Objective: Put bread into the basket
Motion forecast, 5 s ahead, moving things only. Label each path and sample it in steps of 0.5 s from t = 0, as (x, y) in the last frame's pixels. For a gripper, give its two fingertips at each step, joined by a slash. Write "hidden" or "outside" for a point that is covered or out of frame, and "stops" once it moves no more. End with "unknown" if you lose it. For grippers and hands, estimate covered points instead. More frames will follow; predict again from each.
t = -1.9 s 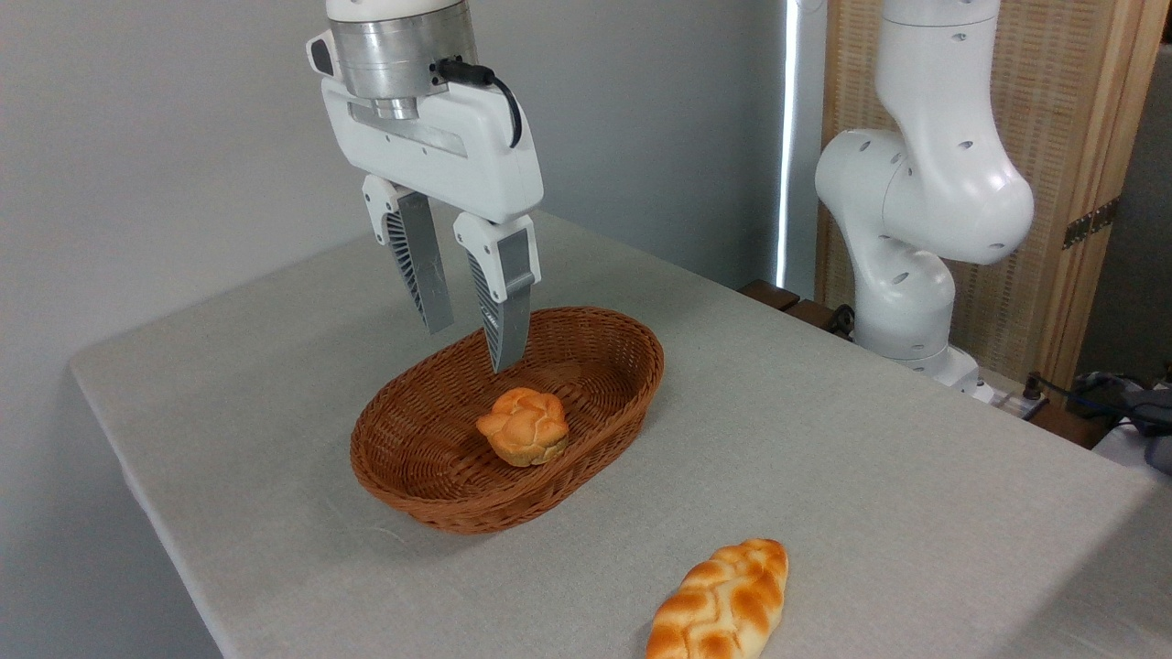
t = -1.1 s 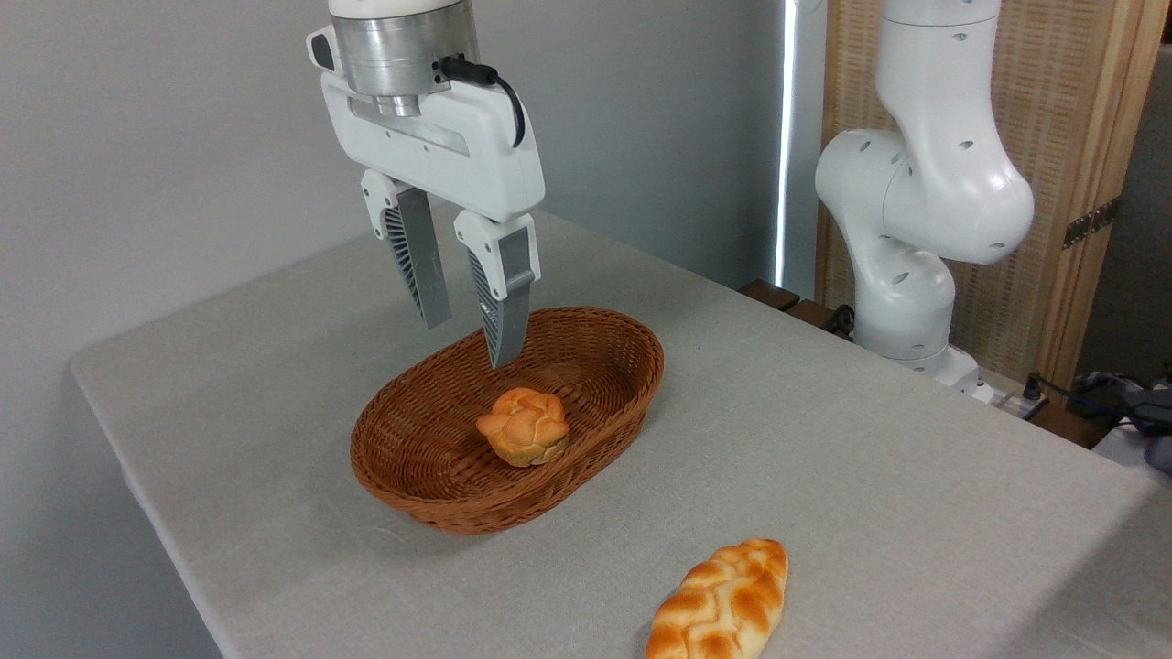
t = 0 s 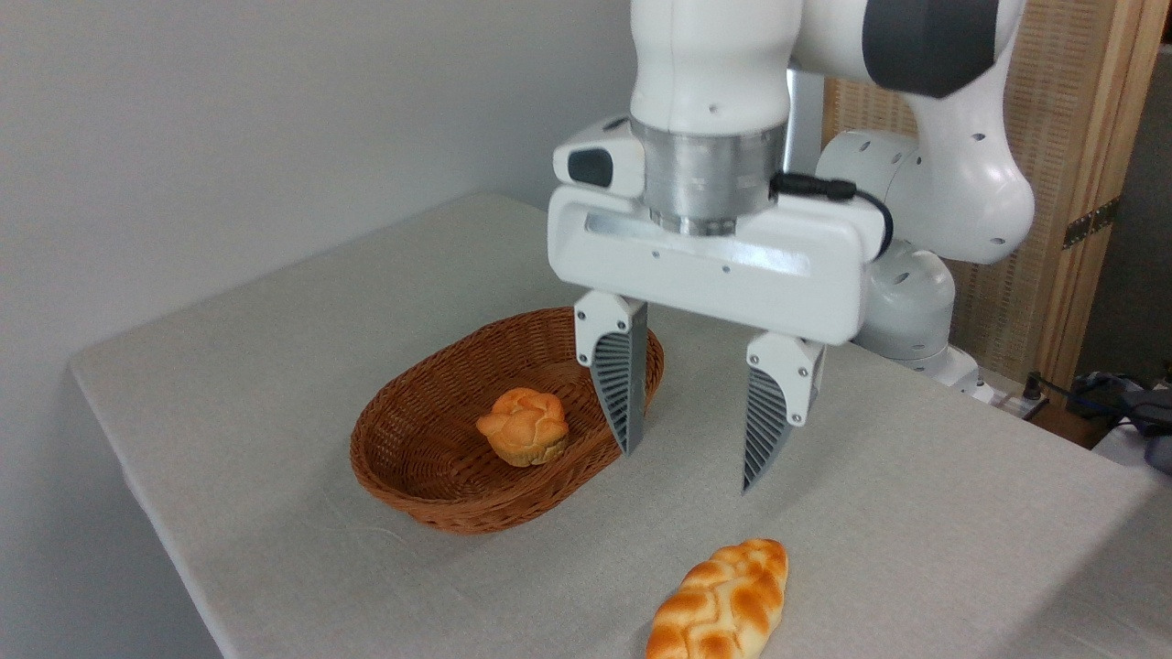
white gripper with grey fingers: (628, 456)/(744, 492) (642, 479)/(753, 515) (646, 520)/(758, 557) (648, 566)/(763, 604) (681, 599)/(796, 637) (676, 605)/(787, 643) (667, 607)/(776, 644) (665, 610)/(771, 646) (635, 605)/(741, 651) (657, 608)/(755, 657) (668, 602)/(764, 657)

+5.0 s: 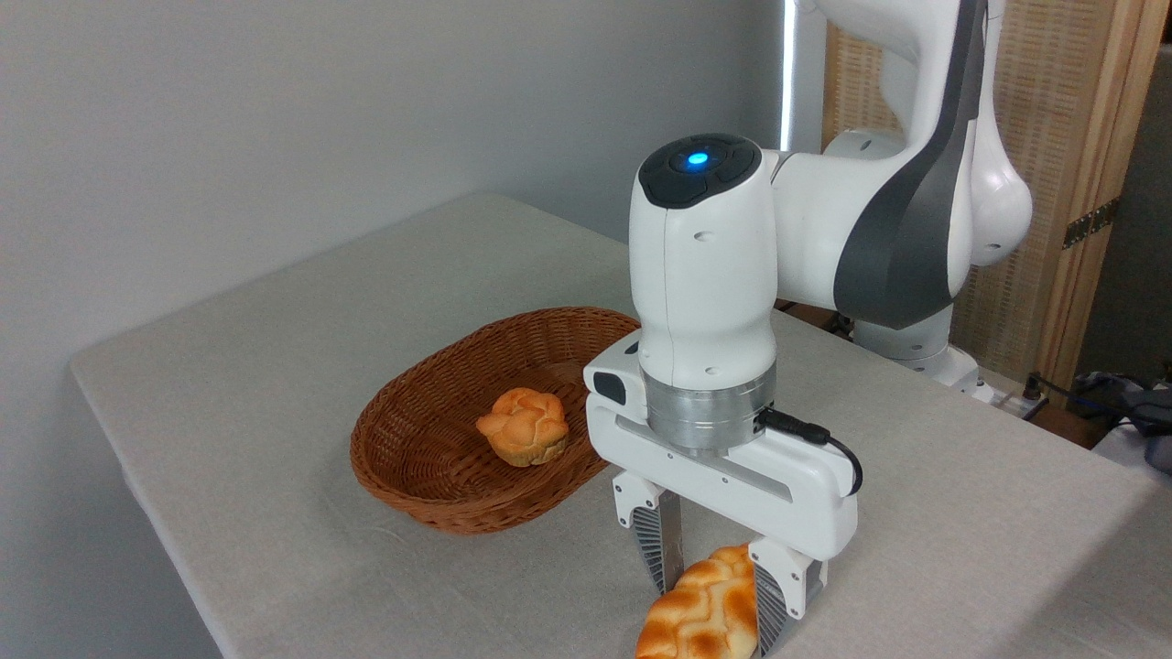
long braided bread loaf: (703, 619) (701, 619) (698, 615) (635, 543) (523, 398) (512, 351) (541, 361) (548, 371) stops
white gripper with grey fingers: (668, 602)/(764, 657) (679, 604)/(751, 652) (678, 602)/(745, 647) (618, 525)/(678, 567) (508, 380)/(556, 415) (498, 341)/(538, 366) (529, 350)/(566, 371) (529, 351)/(578, 379) (526, 353)/(578, 379) (479, 323)/(534, 348) (459, 322)/(520, 352)

